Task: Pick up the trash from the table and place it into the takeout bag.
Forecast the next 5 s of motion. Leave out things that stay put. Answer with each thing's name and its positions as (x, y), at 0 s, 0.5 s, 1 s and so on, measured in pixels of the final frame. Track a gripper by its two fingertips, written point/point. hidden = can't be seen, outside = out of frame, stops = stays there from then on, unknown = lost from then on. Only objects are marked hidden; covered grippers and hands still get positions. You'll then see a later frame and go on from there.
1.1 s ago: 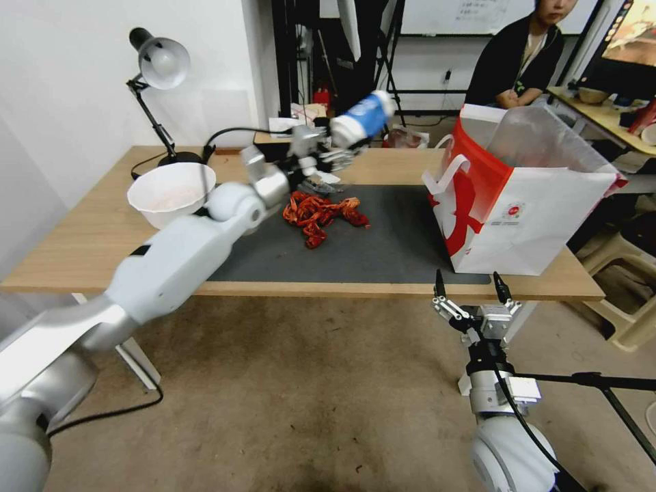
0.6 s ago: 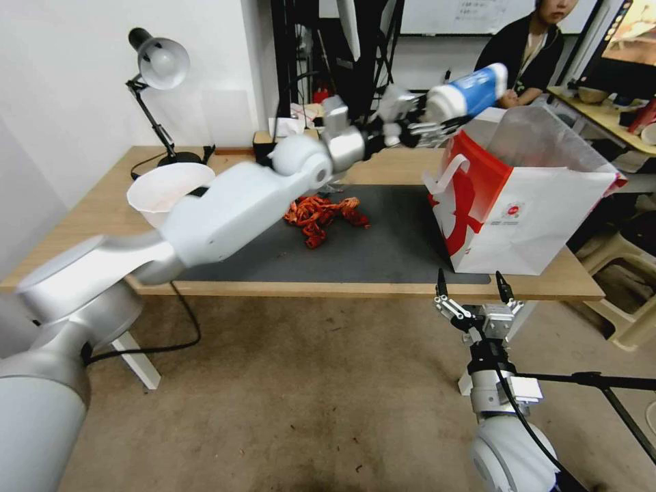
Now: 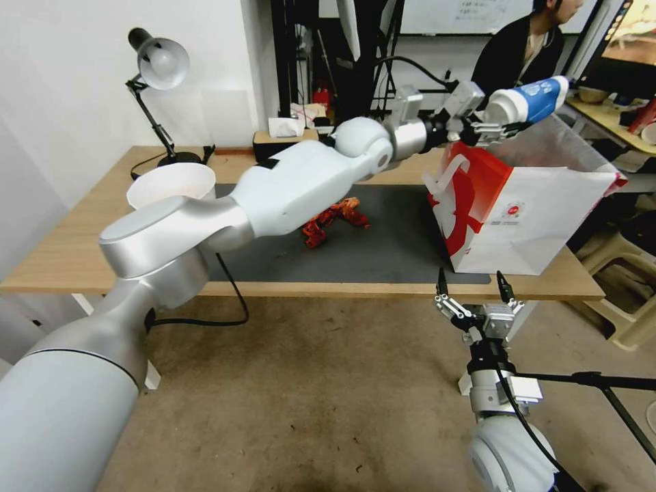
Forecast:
blue and white paper cup: (527, 104) (523, 117) hidden hidden hidden hidden hidden hidden hidden hidden hidden
robot's left gripper: (509, 101)/(532, 122) (502, 105)/(532, 136) (478, 88)/(515, 115) (370, 99)/(408, 105) (305, 119)/(342, 121) (257, 150)/(294, 156) (224, 178)/(265, 185) (202, 218)/(246, 225) (176, 241)/(223, 243) (170, 257)/(217, 257) (169, 263)/(217, 264)
robot's right gripper: (497, 272)/(442, 269) (502, 271)/(446, 267) (501, 271)/(445, 268) (501, 271)/(445, 268) (502, 272)/(446, 268) (497, 273)/(441, 270) (494, 274)/(439, 272) (495, 278)/(439, 275) (492, 278)/(436, 276) (488, 280)/(433, 279) (485, 281)/(431, 281)

